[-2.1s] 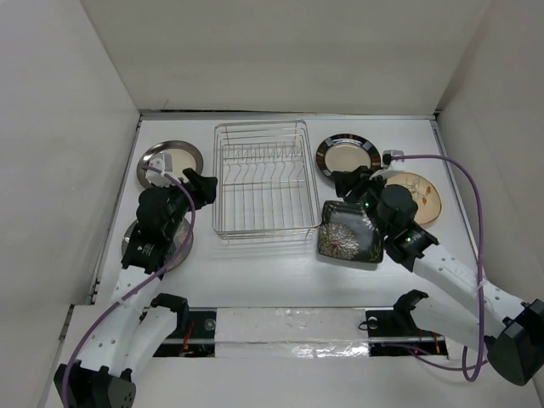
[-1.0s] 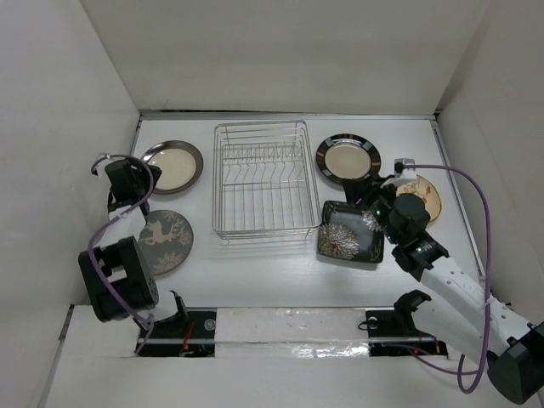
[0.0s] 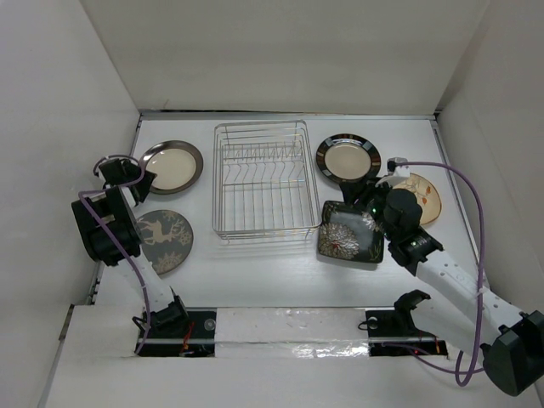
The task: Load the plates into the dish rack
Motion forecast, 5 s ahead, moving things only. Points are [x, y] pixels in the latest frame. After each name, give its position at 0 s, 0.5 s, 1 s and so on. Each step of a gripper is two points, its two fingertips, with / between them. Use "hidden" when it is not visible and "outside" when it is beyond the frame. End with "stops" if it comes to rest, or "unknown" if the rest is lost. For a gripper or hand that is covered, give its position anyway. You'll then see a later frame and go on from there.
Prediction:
cream plate with metallic rim: [170, 167] [172, 165] [168, 153] [162, 135] [209, 147] [234, 170] [247, 189] [251, 188] [263, 161] [260, 134] [252, 144]
robot's left gripper: [148, 187]/[154, 174] [153, 180]/[154, 177] [144, 164]/[145, 162] [128, 138]/[129, 136] [176, 149]/[178, 147] [200, 160]/[201, 160] [213, 167]/[214, 168] [199, 159]/[208, 159] [202, 161]/[204, 161] [219, 166]/[220, 166] [219, 167]/[220, 167]
robot's right gripper: [341, 181]/[349, 182] [341, 182]/[349, 182] [339, 182]/[348, 183] [326, 186]/[330, 185] [282, 153]/[301, 144] [266, 156]/[285, 145] [258, 170]/[263, 165] [270, 172]/[270, 172] [284, 134]/[284, 134] [276, 118]/[277, 118] [270, 123]/[270, 123]

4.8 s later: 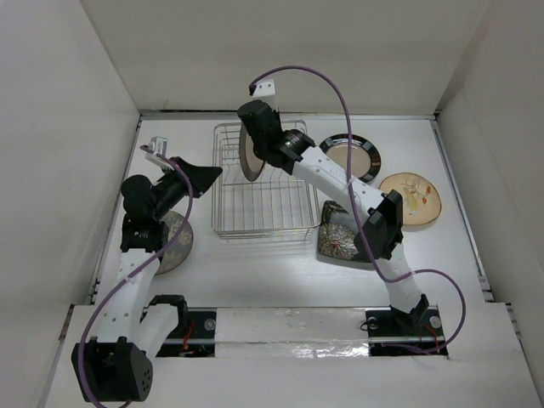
cream plate with metallic rim: [252, 145] [252, 140] [242, 143] [239, 148] [234, 152] [233, 161] [233, 162] [233, 162] [233, 162] [234, 156] [235, 152]
robot's left gripper: [219, 167]/[220, 167] [218, 166]/[220, 166] [218, 166]/[220, 166] [217, 165]/[218, 165] [217, 165]/[218, 165] [215, 164]/[216, 164] [204, 161]/[207, 161] [184, 146]/[190, 146] [199, 165]/[206, 169] [207, 182]/[213, 188] [209, 185]/[216, 190]
robot's right gripper: [269, 124]/[269, 124] [265, 117]/[265, 117] [253, 121]/[254, 121] [251, 127]/[251, 127] [236, 134]/[244, 132] [230, 147]/[244, 144] [235, 140]/[262, 135] [219, 212]/[219, 212] [192, 270]/[202, 270] [175, 261]/[185, 263] [177, 257]/[187, 260]

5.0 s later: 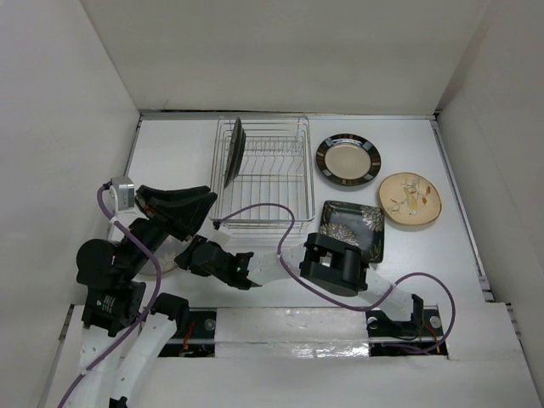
grey reindeer plate: [153, 242] [152, 244] [187, 258] [213, 267] [231, 269] [274, 215] [313, 163] [317, 128] [308, 136] [300, 139] [294, 142]
robot's left gripper: [209, 185]/[216, 190] [210, 187]/[217, 193] [211, 187]/[218, 191] [212, 186]/[220, 189] [194, 179]/[202, 180] [200, 172]/[202, 172] [193, 183]/[204, 180] [192, 187]/[203, 185] [201, 194]/[209, 193] [196, 195]/[206, 193] [199, 198]/[211, 195]
robot's right gripper: [177, 257]/[187, 260] [182, 251]/[182, 251] [215, 266]/[215, 266] [249, 277]/[249, 277] [261, 275]/[261, 275] [305, 230]/[305, 230] [345, 169]/[345, 169] [340, 131]/[340, 131] [328, 134]/[328, 134] [316, 137]/[316, 137] [301, 143]/[307, 144]

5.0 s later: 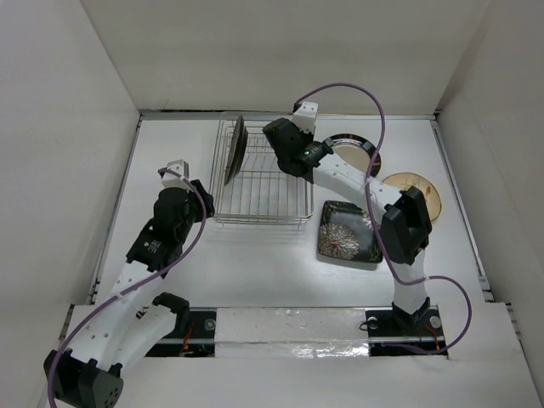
black square floral plate: [351, 232] [351, 232] [351, 232] [351, 232] [351, 232] [351, 232] [348, 231] [341, 223] [358, 217] [333, 155] [283, 133]
robot's left gripper: [200, 198]/[211, 196] [198, 202]/[210, 199] [210, 203]/[212, 202] [214, 210]/[217, 210] [209, 209]/[226, 207] [204, 199]/[222, 198] [204, 199]/[222, 198] [201, 197]/[219, 196] [203, 198]/[220, 197] [202, 201]/[218, 199] [198, 203]/[210, 200]
robot's right gripper: [300, 143]/[307, 144] [298, 126]/[321, 129] [367, 152]/[369, 153] [373, 168]/[388, 176] [383, 204]/[400, 217] [370, 225]/[382, 238] [367, 225]/[374, 233] [366, 226]/[366, 226] [386, 218]/[386, 218] [379, 148]/[379, 148] [308, 118]/[308, 118]

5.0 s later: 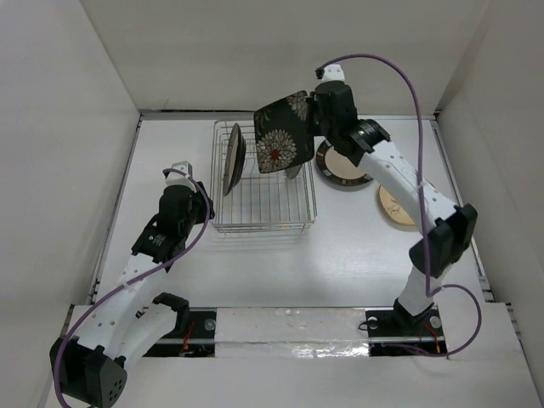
cream plate with metallic rim: [234, 160] [234, 160] [240, 161] [247, 166] [252, 169] stops
grey reindeer plate: [297, 145] [297, 145] [303, 144] [309, 147] stops
black square floral plate: [284, 133] [278, 140] [283, 142] [283, 148] [283, 140] [279, 146] [276, 148] [272, 149] [269, 154] stops
wire dish rack: [264, 175] [264, 175] [269, 175] [276, 179] [282, 181] stops
robot's left gripper: [198, 203]/[210, 201] [203, 209]/[215, 207] [221, 214]/[223, 213] [230, 220]/[233, 220] [238, 226]/[248, 224] [223, 201]/[235, 200] stops
robot's right gripper: [309, 117]/[309, 117] [299, 124]/[299, 124] [303, 125]/[303, 125] [303, 128]/[303, 128] [303, 121]/[303, 121] [295, 126]/[295, 126] [288, 125]/[288, 125] [286, 127]/[286, 127] [286, 136]/[286, 136] [276, 133]/[281, 132] [271, 131]/[283, 129]

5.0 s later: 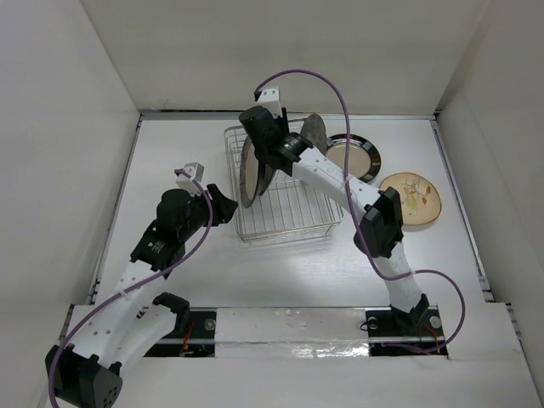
tan plate with bird pattern: [410, 199] [410, 199] [410, 199] [410, 199] [410, 198] [405, 192] [425, 189] [367, 105] [312, 108] [304, 121] [299, 130]
robot's right gripper: [271, 131]/[283, 129] [285, 113]/[308, 113] [403, 174]/[403, 174] [429, 204]/[436, 218] [414, 209]/[419, 223] [414, 213]/[414, 213] [435, 209]/[435, 209] [396, 121]/[396, 121] [336, 112]/[336, 112] [321, 115]/[321, 115] [320, 125]/[320, 125]

